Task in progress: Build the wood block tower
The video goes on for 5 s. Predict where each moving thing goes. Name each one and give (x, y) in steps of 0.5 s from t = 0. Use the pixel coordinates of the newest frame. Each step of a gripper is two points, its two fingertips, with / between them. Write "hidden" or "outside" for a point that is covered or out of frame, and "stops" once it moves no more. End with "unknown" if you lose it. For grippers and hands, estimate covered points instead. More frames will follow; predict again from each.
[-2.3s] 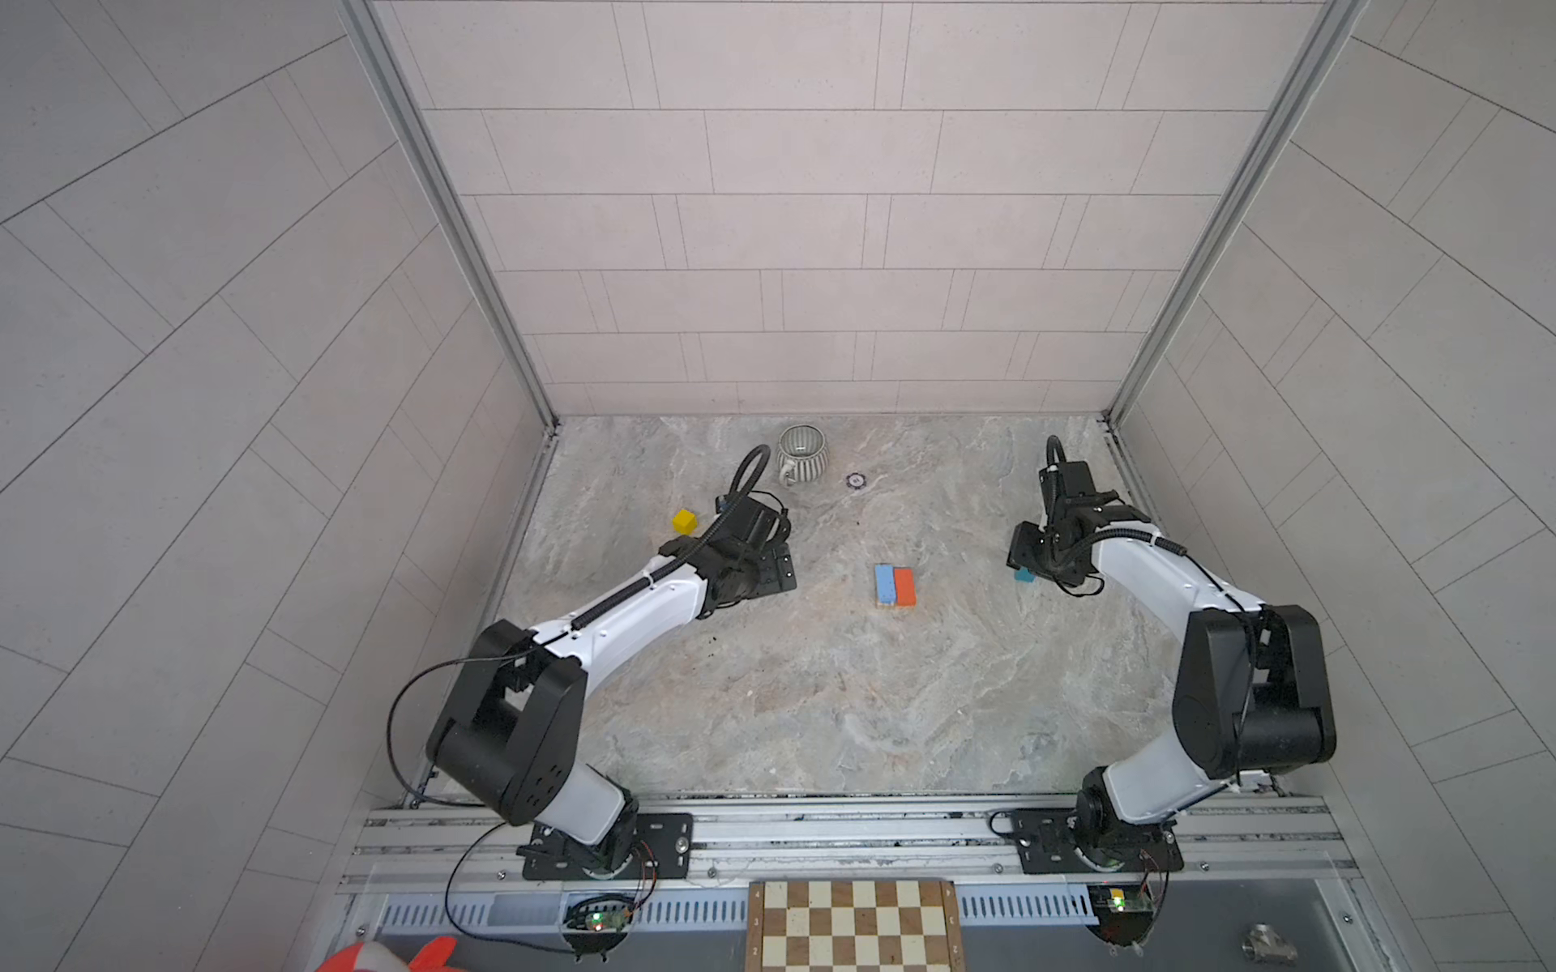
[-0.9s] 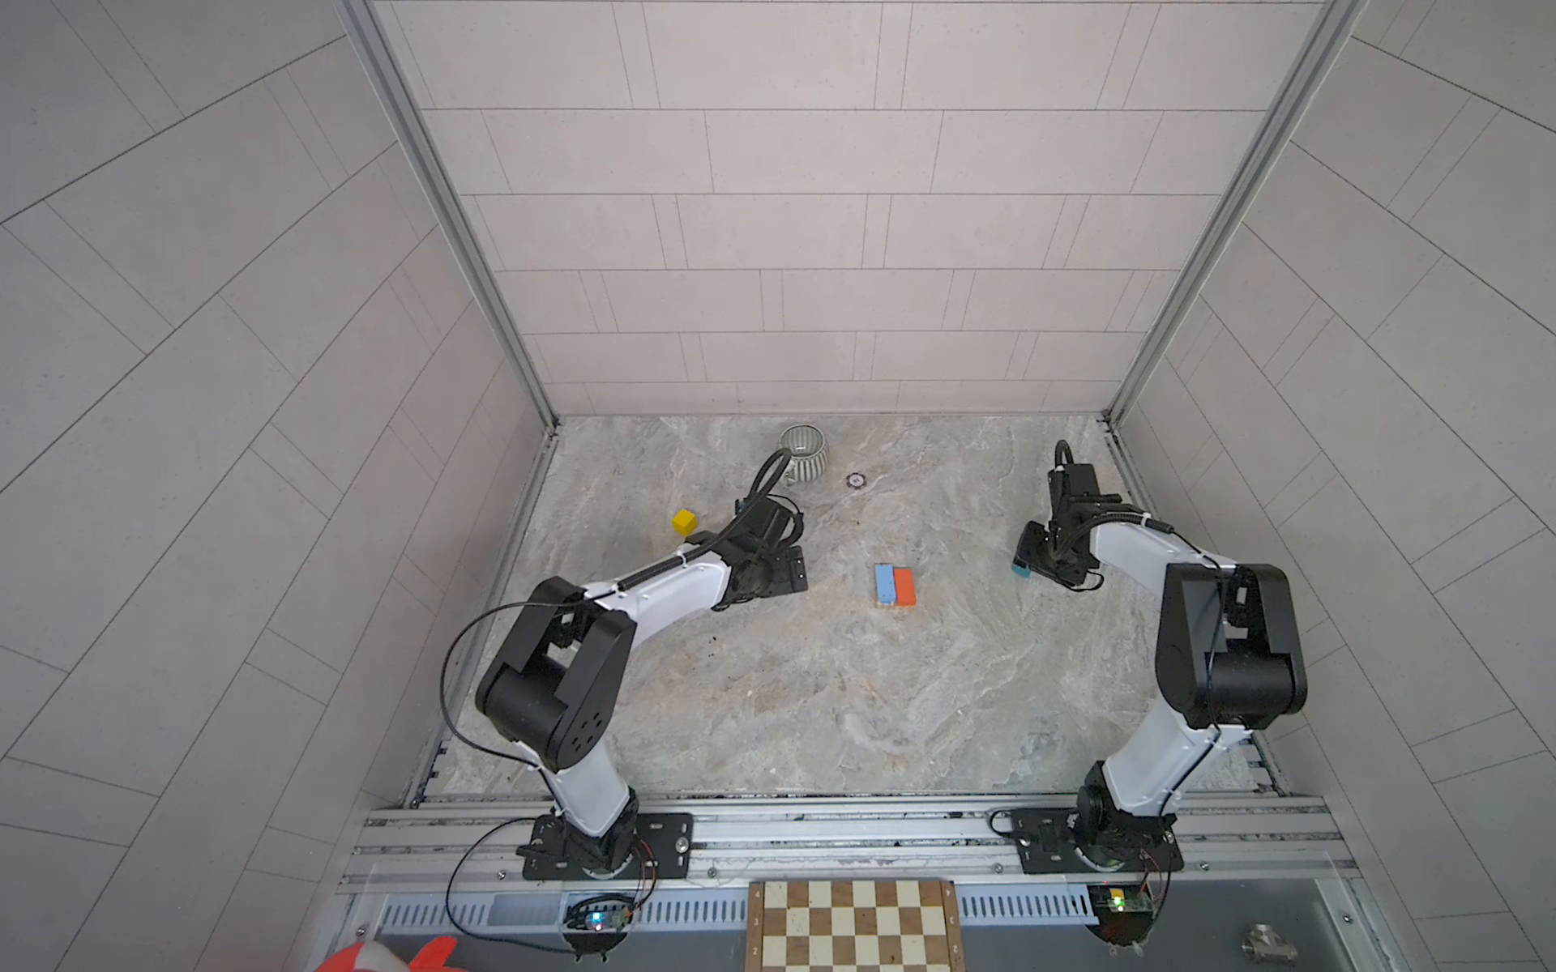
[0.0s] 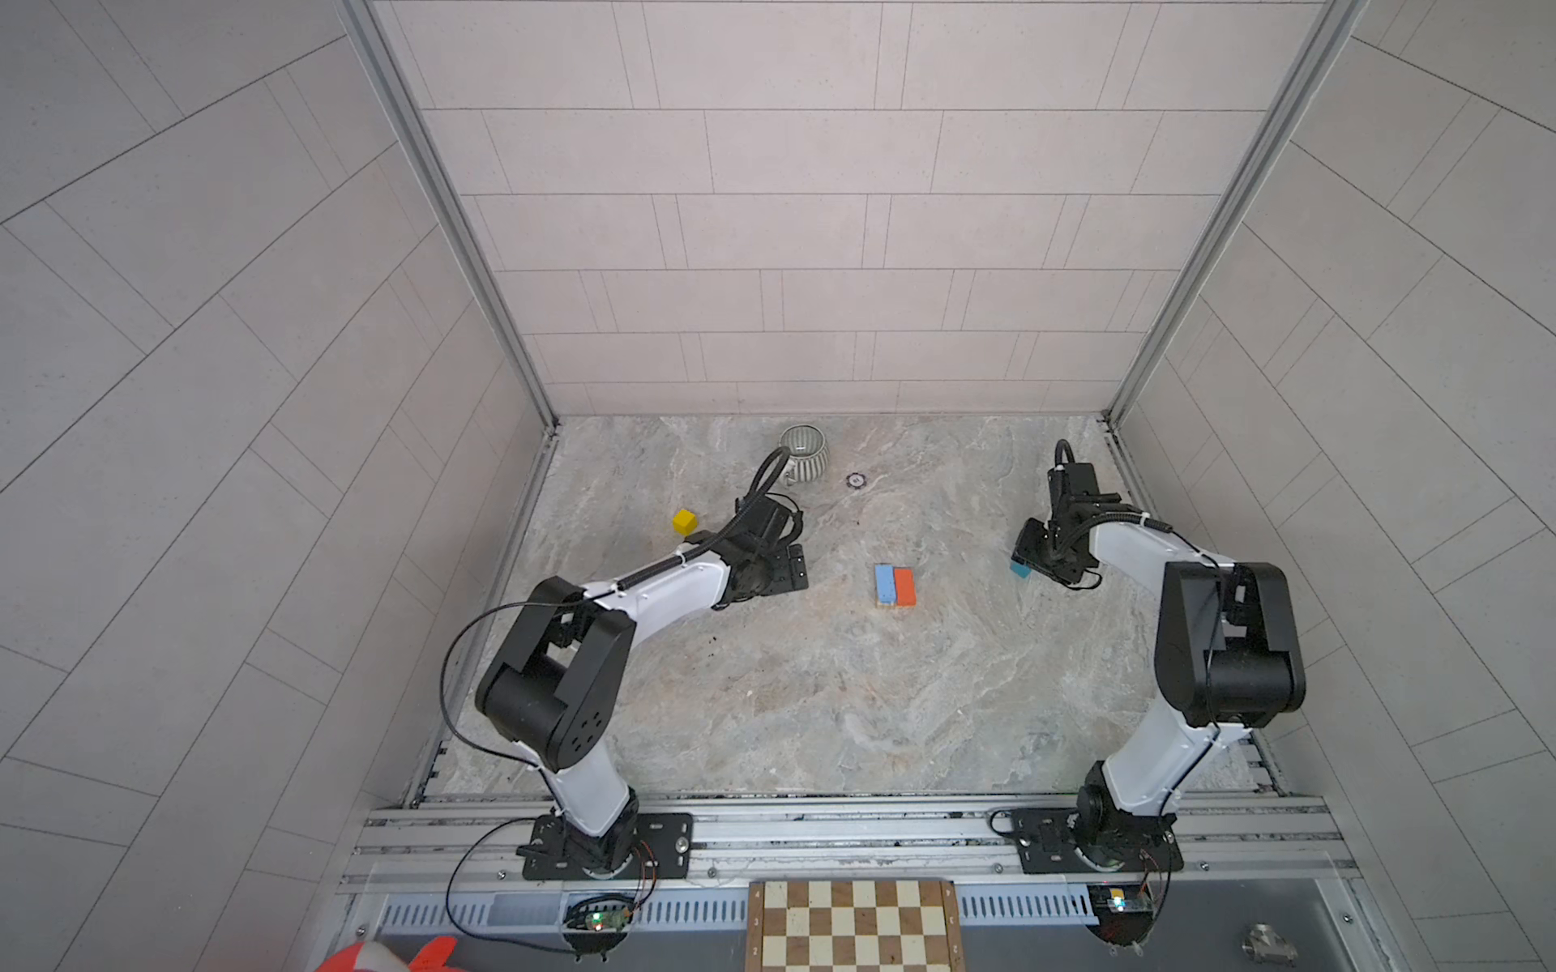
teal cube: (1021, 569) (1024, 569) (1007, 561) hidden hidden hidden hidden hidden hidden (885, 576) (885, 576)
left gripper: (805, 586)/(800, 559) (802, 583)/(797, 556) (793, 595)/(788, 569) (766, 620)/(759, 593) (749, 642)/(742, 615) (746, 647)/(739, 621) (746, 649)/(739, 622) (746, 648)/(739, 621) (746, 644)/(739, 618) (744, 639)/(739, 612) (737, 583)/(732, 556)
right gripper: (1014, 561)/(1031, 573) (1014, 561)/(1033, 573) (997, 556)/(1016, 566) (928, 558)/(951, 562) (884, 575)/(908, 577) (874, 583)/(899, 585) (872, 584)/(896, 586) (869, 582)/(895, 584) (869, 581)/(897, 584) (873, 576)/(902, 578) (897, 578)/(914, 617)

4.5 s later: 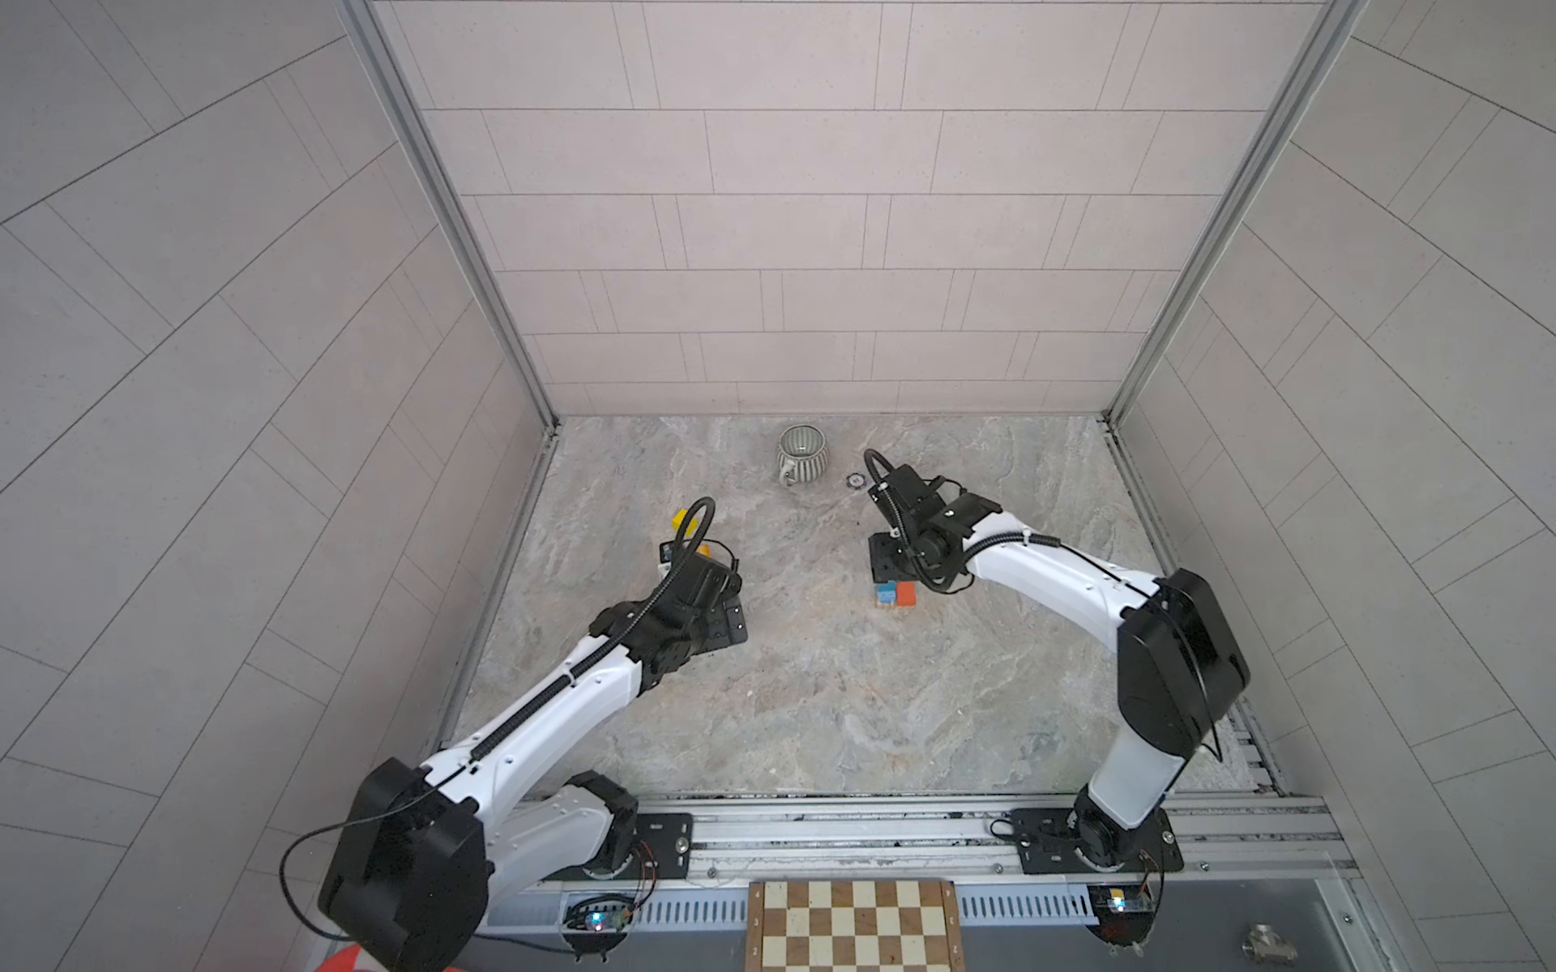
yellow cube: (686, 520) hidden hidden hidden hidden hidden (683, 522) (682, 521) (710, 513) (732, 508) hidden
left gripper: (744, 639)/(739, 612) (737, 583)/(732, 556) (723, 560)/(697, 547) (713, 544)/(674, 539) (707, 537)/(668, 532) (701, 529)/(667, 526) (695, 522)/(669, 520) (694, 520)/(669, 519) (722, 512)/(698, 513) (787, 519)/(763, 521) (879, 543)/(854, 543)
right gripper: (873, 576)/(902, 578) (897, 578)/(914, 617) (897, 584)/(917, 626) (893, 590)/(916, 632) (884, 594)/(908, 634) (880, 595)/(905, 634) (880, 595)/(904, 634) (880, 592)/(903, 631) (919, 575)/(941, 613) (953, 568)/(977, 603) (965, 576)/(991, 608)

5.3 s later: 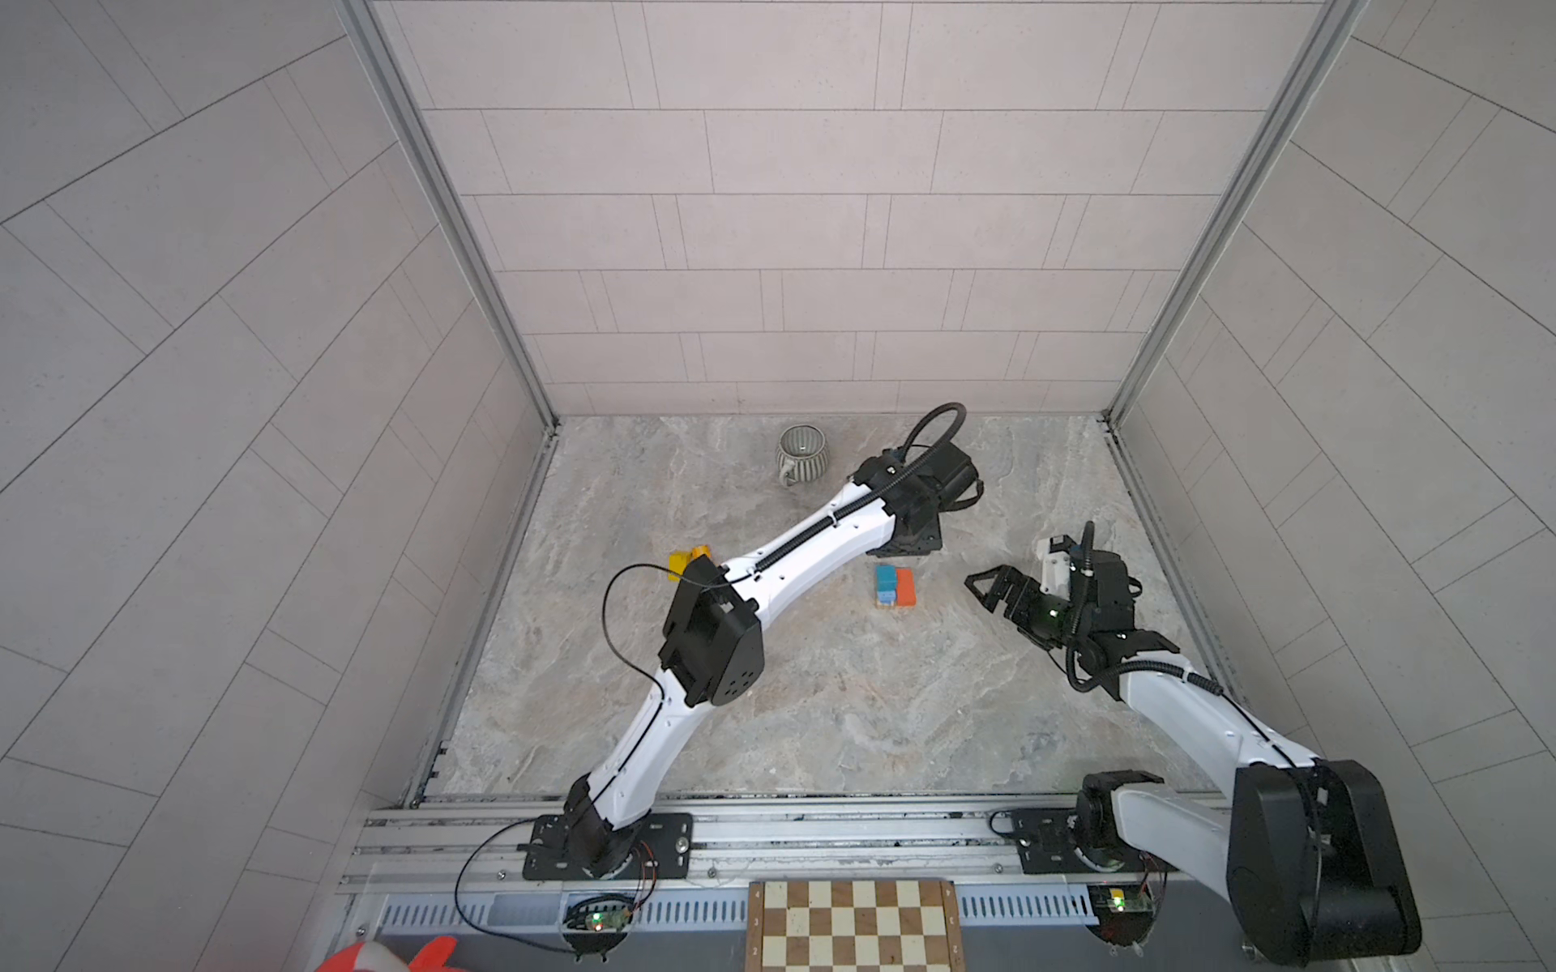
left gripper: (919, 552)/(892, 552) (921, 566)/(894, 566) (921, 573)/(895, 573) (921, 575)/(895, 575) (922, 575)/(894, 575) (927, 572)/(891, 572) (898, 561)/(859, 562) (853, 569)/(818, 571) (843, 573)/(814, 575) (854, 572)/(830, 574) (864, 574)/(845, 577)
right gripper: (965, 581)/(989, 610) (959, 589)/(983, 612) (942, 581)/(967, 603) (942, 572)/(962, 594) (945, 566)/(960, 588) (944, 566)/(960, 588) (942, 569)/(960, 588) (955, 574)/(969, 587) (957, 572)/(966, 582) (937, 570)/(945, 579) (926, 570)/(934, 580)

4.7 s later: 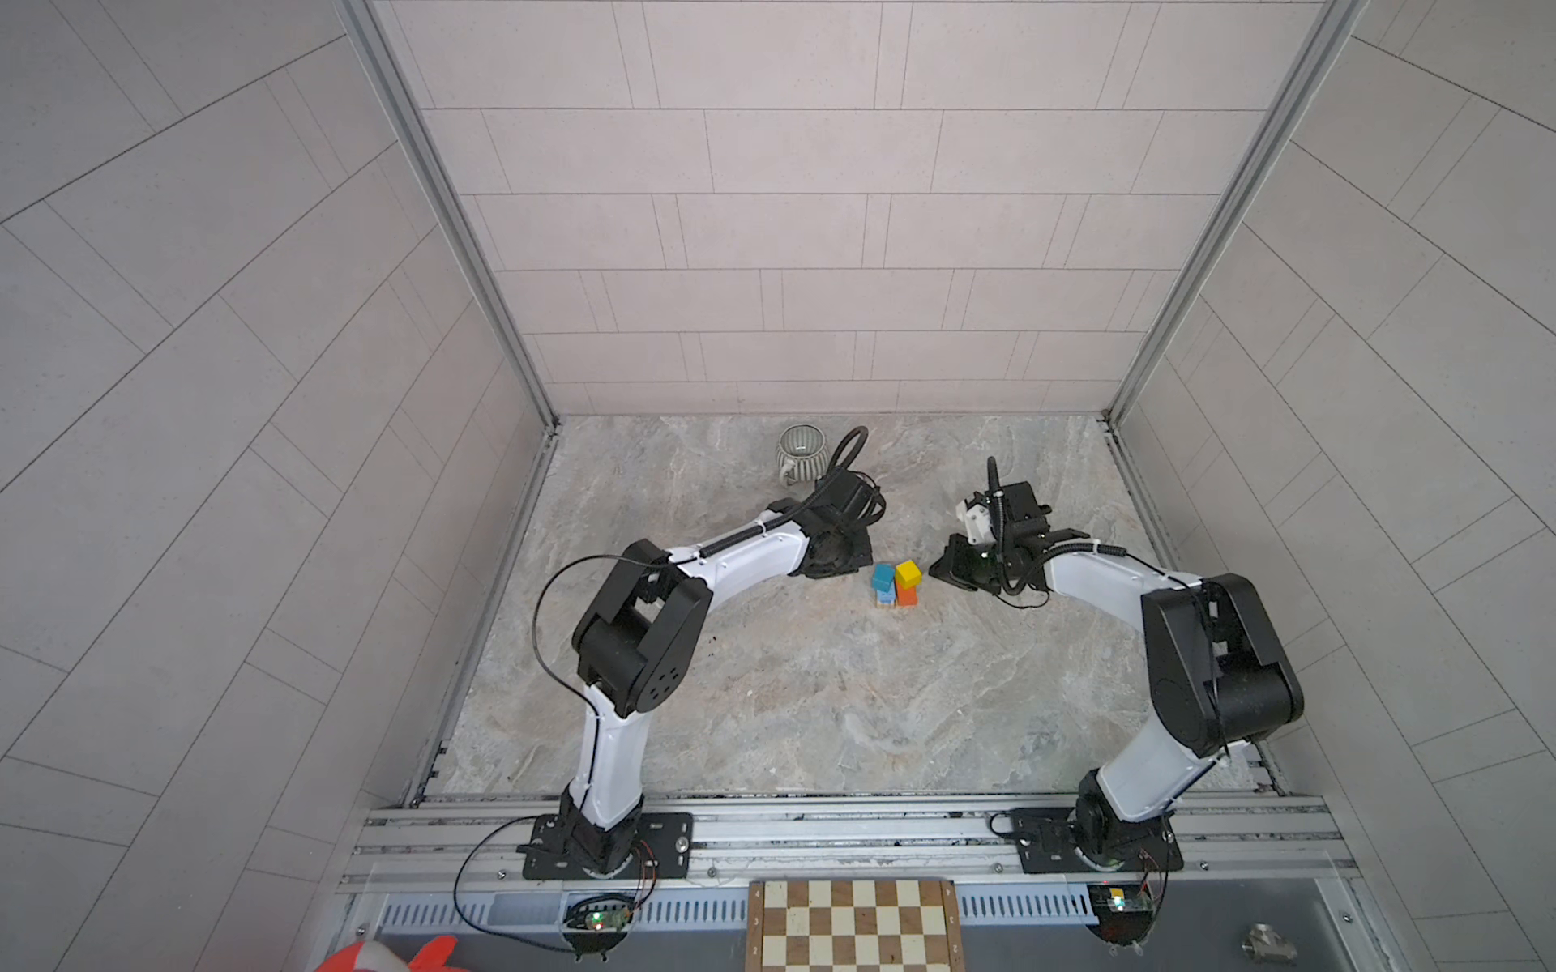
left gripper: (858, 571)/(836, 573) (868, 576)/(851, 580) (879, 581)/(865, 586) (883, 583)/(870, 588) (883, 583)/(870, 588) (883, 583)/(870, 588) (883, 583)/(870, 588) (883, 583)/(870, 588) (883, 583)/(870, 588) (863, 562)/(849, 567) (784, 580)/(774, 561)
right gripper: (929, 569)/(936, 578) (925, 572)/(932, 580) (921, 575)/(928, 582) (918, 577)/(925, 584) (917, 578)/(924, 586) (920, 572)/(928, 579) (924, 564)/(931, 572) (919, 569)/(926, 578) (919, 570)/(926, 580) (931, 550)/(944, 563) (883, 538)/(900, 557)

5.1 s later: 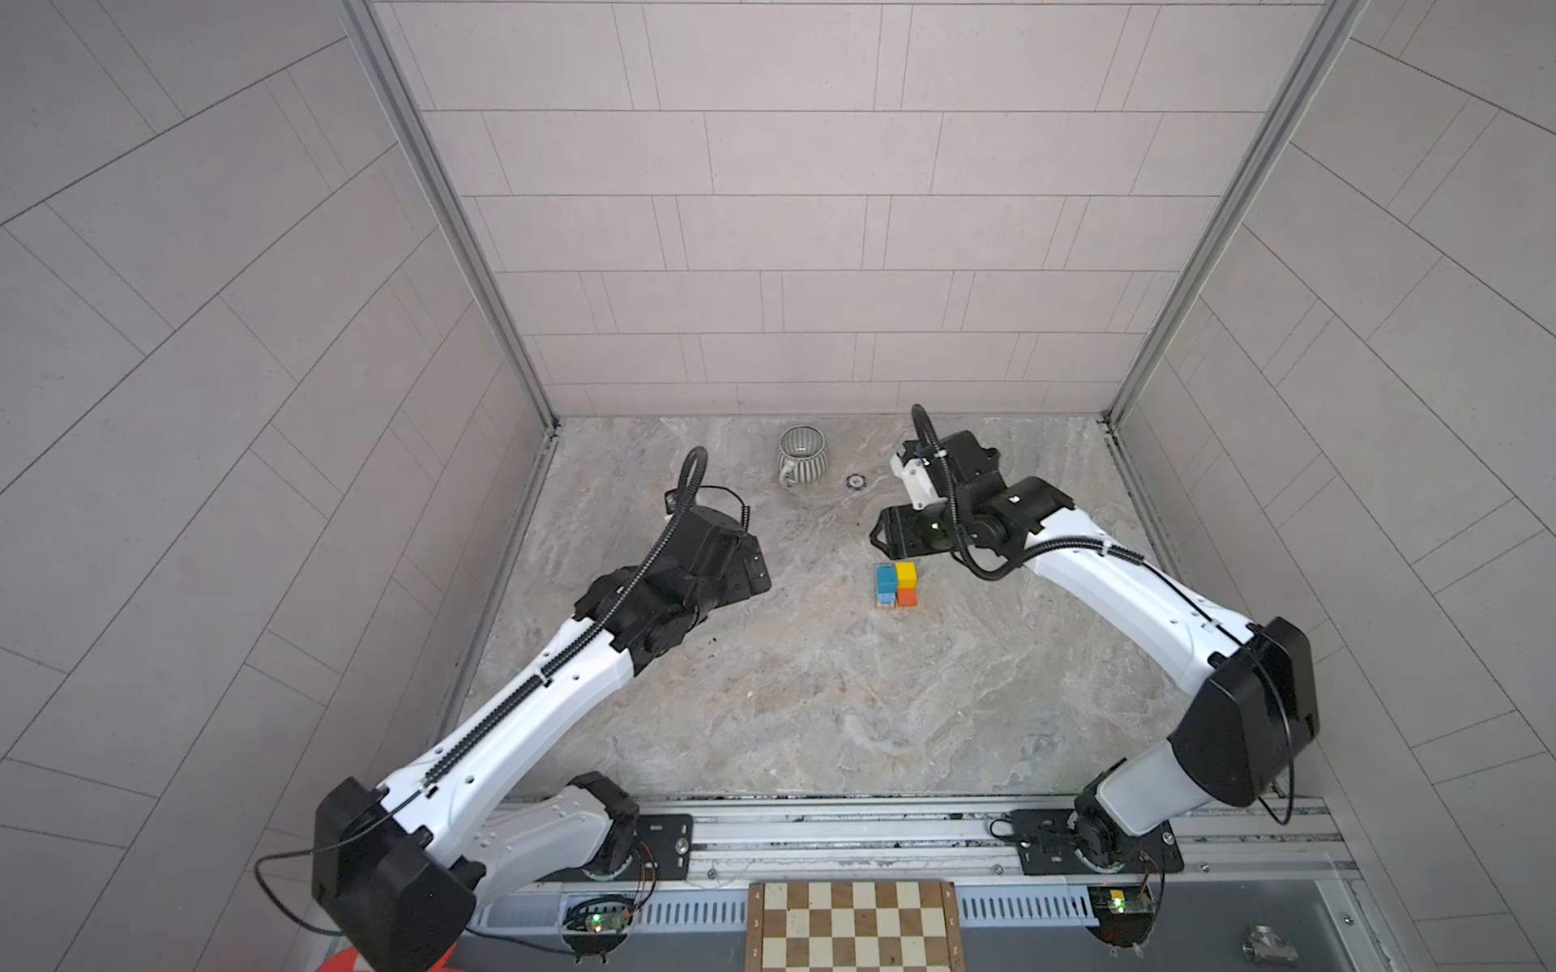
orange cylinder: hidden hidden (703, 561) (703, 561) hidden (712, 552) (718, 557) (766, 578) (823, 620) (840, 635) (852, 645)
left gripper: (766, 586)/(756, 561) (728, 614)/(716, 586) (691, 642)/(675, 610) (681, 656)/(664, 622) (681, 656)/(664, 622) (689, 652)/(674, 620) (694, 653)/(682, 622) (711, 648)/(707, 612) (723, 647)/(723, 610) (737, 636)/(737, 596) (758, 634)/(764, 597)
right gripper: (870, 537)/(887, 556) (794, 549)/(811, 573) (718, 561)/(735, 589) (683, 569)/(700, 595) (693, 559)/(708, 586) (703, 553)/(720, 576) (711, 559)/(730, 581) (763, 585)/(782, 595) (820, 627)/(839, 632) (835, 641)/(854, 642) (864, 635)/(885, 642)

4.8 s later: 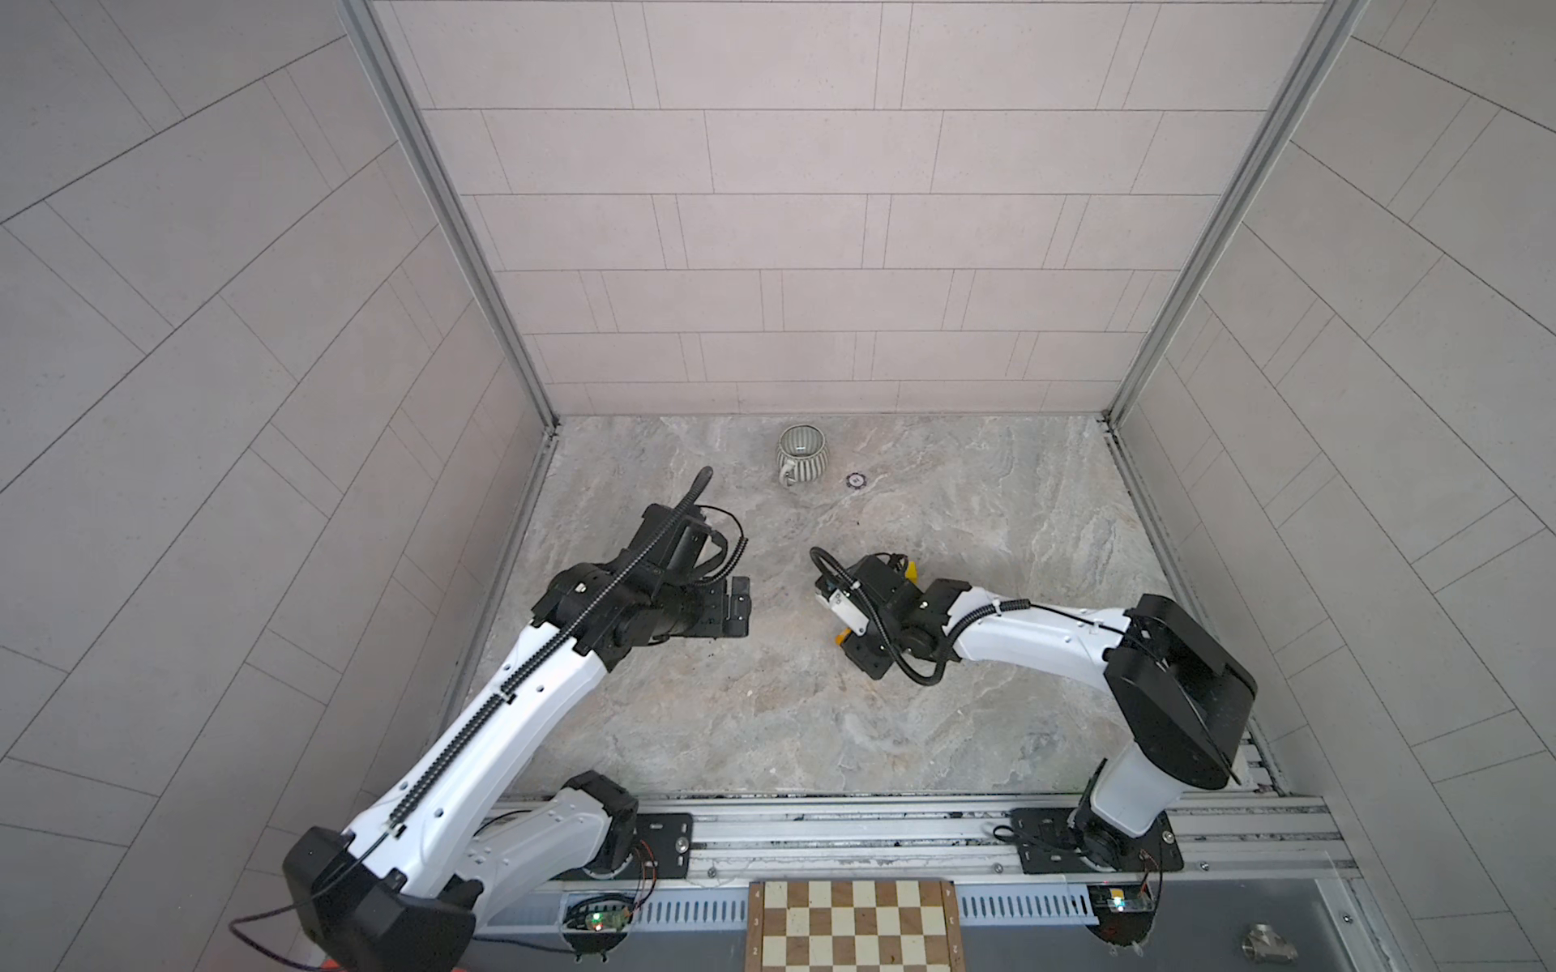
left gripper: (746, 629)/(746, 588) (775, 642)/(789, 610) (804, 654)/(833, 632) (828, 670)/(846, 643) (840, 675)/(850, 644) stops
right gripper: (844, 649)/(863, 649) (896, 613)/(917, 632) (947, 578)/(971, 616) (964, 571)/(988, 611) stops

